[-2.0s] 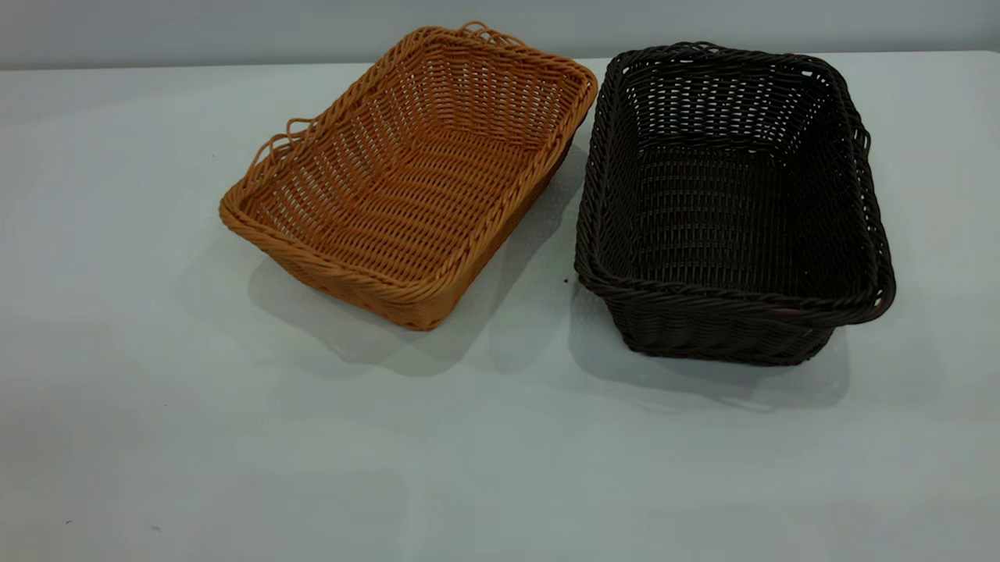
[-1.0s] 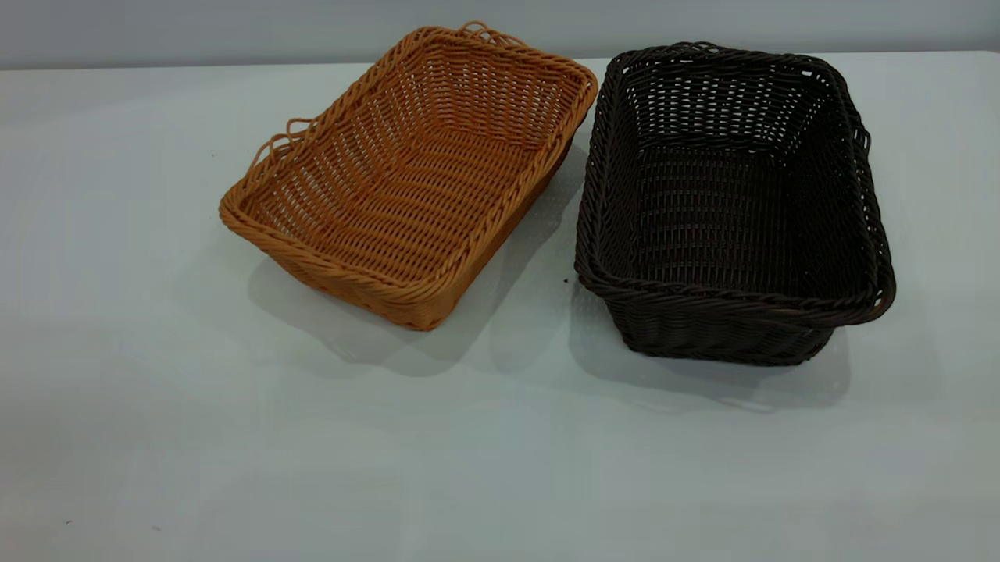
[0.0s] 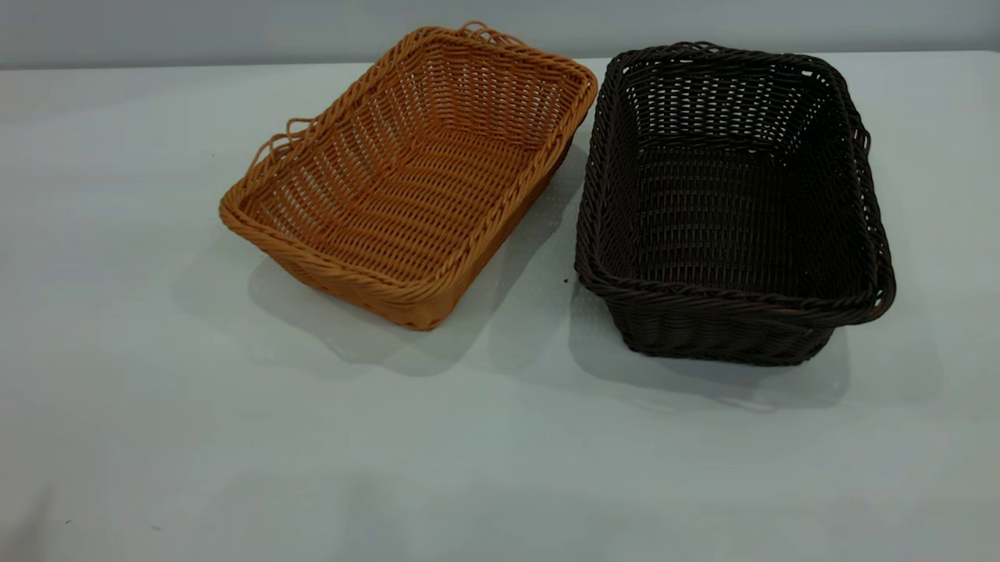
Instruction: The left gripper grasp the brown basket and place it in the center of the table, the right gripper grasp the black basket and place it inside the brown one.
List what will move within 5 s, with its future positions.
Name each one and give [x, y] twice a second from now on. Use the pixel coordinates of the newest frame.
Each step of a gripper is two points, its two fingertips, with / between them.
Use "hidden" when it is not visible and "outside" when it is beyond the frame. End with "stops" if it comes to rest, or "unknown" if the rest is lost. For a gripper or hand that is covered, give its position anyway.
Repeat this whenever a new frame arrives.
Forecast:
brown wicker basket: [411, 176] [411, 176] [411, 176] [411, 176] [416, 151] [393, 95] [372, 47] [355, 39] [366, 139] [450, 278] [467, 310]
black wicker basket: [731, 205] [731, 205] [731, 205] [731, 205] [731, 205] [728, 190] [710, 183] [683, 188] [840, 117] [825, 108] [812, 75]
robot's left gripper: outside outside [263, 38]/[318, 47] [326, 143]/[372, 153] [347, 135]/[355, 137] [313, 4]/[321, 6] outside outside [341, 63]/[342, 69] [466, 203]/[465, 213] [476, 185]/[481, 222]
robot's right gripper: outside outside outside outside [739, 228]/[807, 294] [698, 287]/[755, 348] [744, 277]/[791, 319] [810, 281]/[819, 288] outside outside [993, 140]/outside

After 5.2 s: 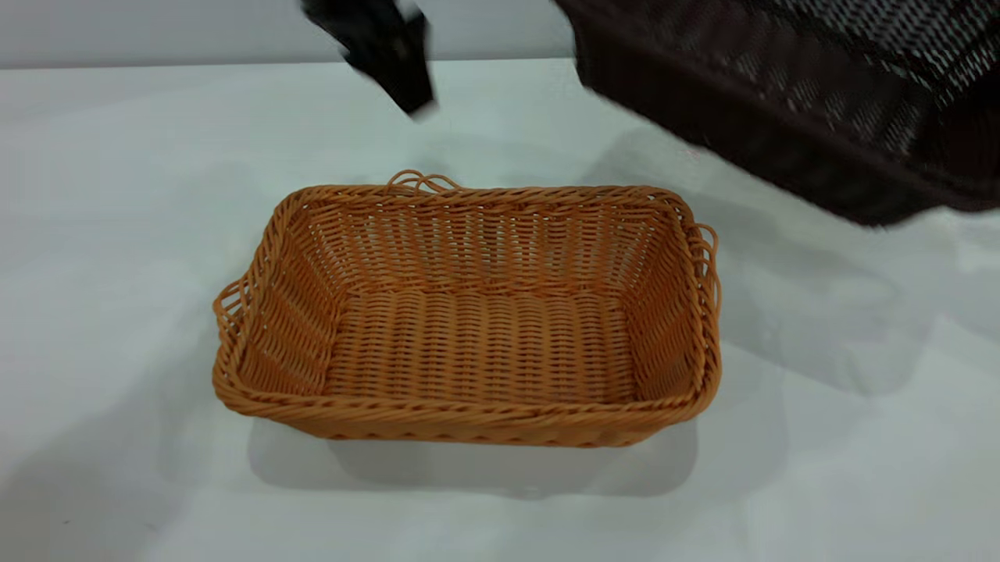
black wicker basket: [806, 56] [550, 120] [441, 212] [456, 269] stops
robot's left gripper: [397, 86]/[424, 116] [258, 28]/[299, 44] [262, 34]/[302, 51] [267, 50]/[307, 66] outside outside outside stops
robot's right gripper: [972, 99]/[979, 108] [757, 111]/[766, 118] [652, 206]/[663, 211] [653, 247]/[665, 252] [616, 166]/[677, 196] outside outside outside stops

